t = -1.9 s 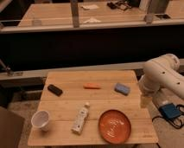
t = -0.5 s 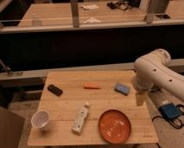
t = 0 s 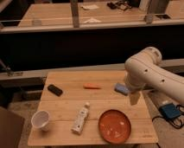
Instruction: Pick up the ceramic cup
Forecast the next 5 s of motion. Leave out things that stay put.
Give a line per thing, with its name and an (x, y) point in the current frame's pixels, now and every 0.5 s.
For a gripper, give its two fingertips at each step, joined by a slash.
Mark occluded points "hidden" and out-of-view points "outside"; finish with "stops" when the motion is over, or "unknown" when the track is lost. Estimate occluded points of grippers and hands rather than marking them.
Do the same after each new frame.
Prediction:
robot's right gripper: (133, 104)/(124, 83) (125, 104)/(115, 83) (119, 103)/(106, 83) (112, 101)/(98, 82) (104, 99)/(88, 81) (96, 99)/(79, 82) (91, 99)/(73, 84) (86, 99)/(67, 86) (81, 100)/(60, 89) (78, 101)/(55, 93) (75, 103)/(52, 97)

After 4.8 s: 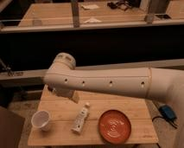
robot's right gripper: (76, 102)/(54, 96) (75, 104)/(51, 99) (73, 107)/(50, 104) (71, 112)/(48, 110) (68, 115)/(45, 114) (66, 116)/(43, 114) (65, 116)/(43, 115) (65, 117)/(42, 116) (64, 117)/(42, 116) stops

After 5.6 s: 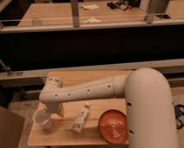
white cup: (43, 119) (47, 116) (50, 113) (50, 111) (50, 109) stops
robot's right gripper: (62, 117)/(45, 117) (56, 116)/(52, 116) (57, 110)/(55, 110) (57, 109)/(55, 109) (58, 107)/(56, 107) stops

